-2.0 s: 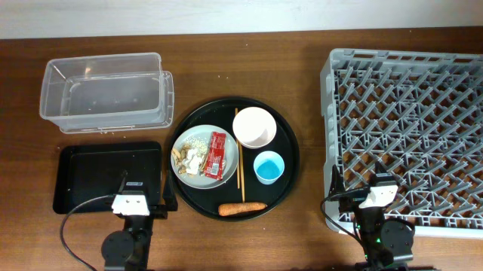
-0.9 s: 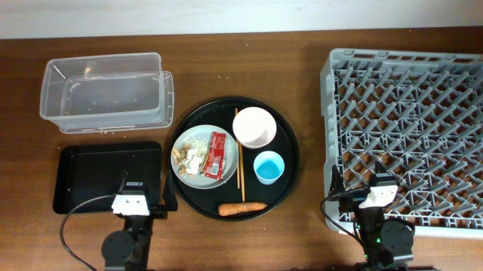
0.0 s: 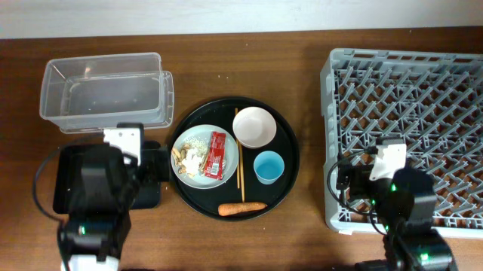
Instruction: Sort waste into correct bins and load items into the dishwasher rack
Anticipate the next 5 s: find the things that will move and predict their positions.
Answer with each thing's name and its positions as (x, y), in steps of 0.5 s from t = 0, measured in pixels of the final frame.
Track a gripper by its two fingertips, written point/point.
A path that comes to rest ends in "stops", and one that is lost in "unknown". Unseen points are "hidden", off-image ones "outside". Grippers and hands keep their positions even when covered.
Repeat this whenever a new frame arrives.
crumpled white tissue: (193, 160) (193, 160) (193, 160) hidden hidden hidden (135, 95) stops
red wrapper: (215, 155) (215, 155) (215, 155) (215, 155) (215, 155) (215, 155) (215, 155) (214, 157) (195, 142) (151, 103) (145, 91)
robot's left gripper: (122, 148)/(164, 148) (147, 133)/(185, 134) (180, 154)/(204, 157) (186, 163)/(193, 164) (135, 82)/(146, 82) (155, 96)/(179, 97) (203, 144)/(224, 148) (209, 147)/(228, 151) (219, 151)/(219, 151) (164, 95)/(164, 95) (116, 66)/(134, 63)

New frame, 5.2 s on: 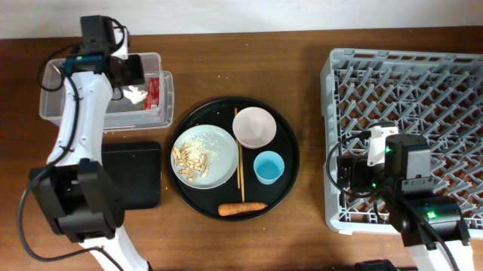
blue cup: (269, 167) (269, 167) (269, 167) (264, 156) (257, 128) (269, 117) (284, 126) (284, 126) (292, 126) (331, 129) (371, 133)
robot's left gripper: (125, 76)/(143, 73) (224, 142)/(243, 149) (249, 158)/(269, 167) (258, 164)/(261, 165) (238, 113)/(238, 113) (270, 121)/(270, 121) (280, 126)/(280, 126) (280, 125)/(280, 125) (281, 126)/(281, 126) (283, 127)/(283, 126) (189, 116)/(198, 114)
robot's right gripper: (339, 159)/(380, 157) (348, 163)/(390, 167) (356, 166)/(399, 173) (356, 167)/(399, 174) (317, 138)/(352, 139) (280, 143)/(293, 125) (281, 144)/(288, 125) (281, 138)/(289, 122) (281, 138)/(289, 120) (283, 136)/(288, 123) (307, 141)/(321, 138)

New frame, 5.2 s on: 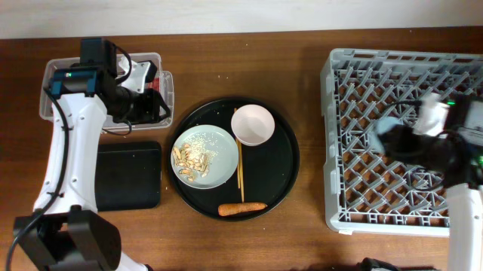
blue cup: (387, 134) (447, 186) (441, 186) (441, 186) (441, 186) hidden hidden (441, 186) hidden (441, 186) (441, 186)
pale pink bowl: (253, 125) (253, 125) (253, 125) (253, 125) (276, 106) (312, 78) hidden hidden hidden (428, 111) (428, 111)
robot's left gripper: (159, 115)/(171, 114) (148, 119)/(160, 118) (145, 121)/(164, 120) (144, 122)/(164, 120) stops
robot's right gripper: (379, 138)/(398, 143) (444, 177)/(462, 191) (406, 128)/(437, 150) (269, 118)/(289, 116) (273, 127)/(274, 127) (447, 67)/(448, 67) outside (458, 114)/(461, 114) (397, 100)/(435, 112) (250, 149)/(281, 143) (240, 176)/(270, 169)

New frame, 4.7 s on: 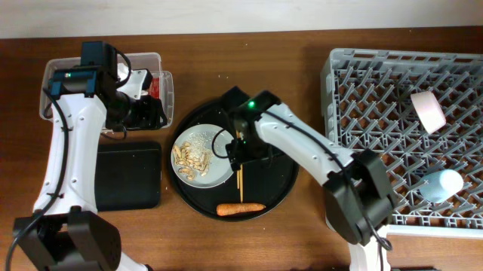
wooden chopstick: (241, 163) (243, 162) (259, 159) (296, 151) (333, 142) hidden hidden hidden hidden hidden hidden
wooden chopstick: (238, 148) (237, 148) (237, 148) (237, 148) (236, 148) (236, 148) (236, 148) (242, 149) (256, 150) (297, 143) (346, 165)
robot's left gripper: (143, 125)/(166, 123) (143, 125)/(166, 123) (143, 125)/(166, 123) (143, 125)/(166, 123) (143, 126)/(166, 124) (143, 127)/(166, 125) (139, 126)/(164, 123) (129, 123)/(157, 119) (128, 123)/(157, 119) (128, 123)/(158, 118) (156, 121)/(187, 121)
robot's right gripper: (239, 167)/(269, 159) (242, 178)/(271, 172) (250, 175)/(257, 174) (264, 158)/(265, 158) (346, 144)/(346, 144) (337, 126)/(352, 126) (227, 115)/(249, 106) (227, 129)/(244, 124) (247, 132)/(247, 132) (306, 107)/(306, 107) (344, 144)/(344, 144)

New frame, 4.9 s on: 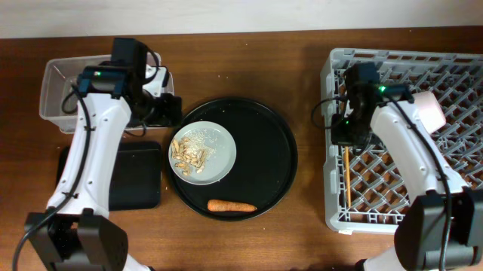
grey plate: (202, 153) (202, 153) (202, 153) (202, 153) (202, 150) (196, 145) (173, 145) (127, 149) (117, 157) (115, 161) (121, 176)
peanut shells and rice: (191, 152) (191, 152) (191, 152) hidden (189, 144) (183, 141) (158, 142) hidden (112, 163) (109, 169) (108, 184)
robot's left gripper: (151, 121)/(181, 120) (180, 125)/(210, 128) (222, 145)/(248, 152) (228, 156)/(248, 163) (233, 161)/(233, 161) (227, 154)/(227, 154) (210, 152)/(210, 152) (163, 144)/(163, 144) (155, 144)/(155, 144) (152, 149)/(152, 149) (152, 167)/(152, 167)
robot's right gripper: (345, 141)/(346, 141) (342, 130)/(358, 130) (371, 139)/(391, 145) stops

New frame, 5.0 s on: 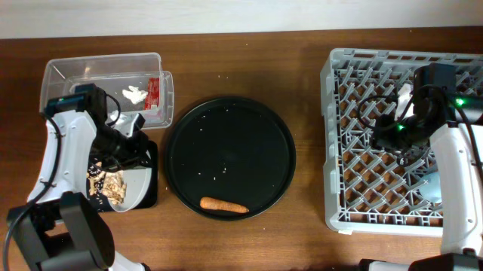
grey plate: (121, 176) (122, 162) (119, 154) (116, 152) (137, 144) (186, 125) (241, 154) (243, 160) (243, 160) (257, 147) (291, 114)
peanut shells and rice: (108, 184) (112, 178) (113, 175) stops
robot's left gripper: (152, 167)/(152, 167) (143, 152)/(143, 152) (116, 145)/(116, 145) (114, 144)/(114, 144) (122, 143)/(122, 143) (199, 135)/(199, 135) (263, 169)/(263, 169) (227, 152)/(237, 157) (159, 146)/(175, 146) stops
robot's right gripper: (370, 142)/(391, 148) (370, 143)/(391, 148) (370, 143)/(391, 148) (370, 143)/(391, 149) (370, 143)/(391, 149) (370, 144)/(391, 149) (370, 144)/(391, 149) (355, 135)/(377, 141) (267, 145)/(286, 141) (272, 162)/(273, 162) (328, 112)/(328, 112)

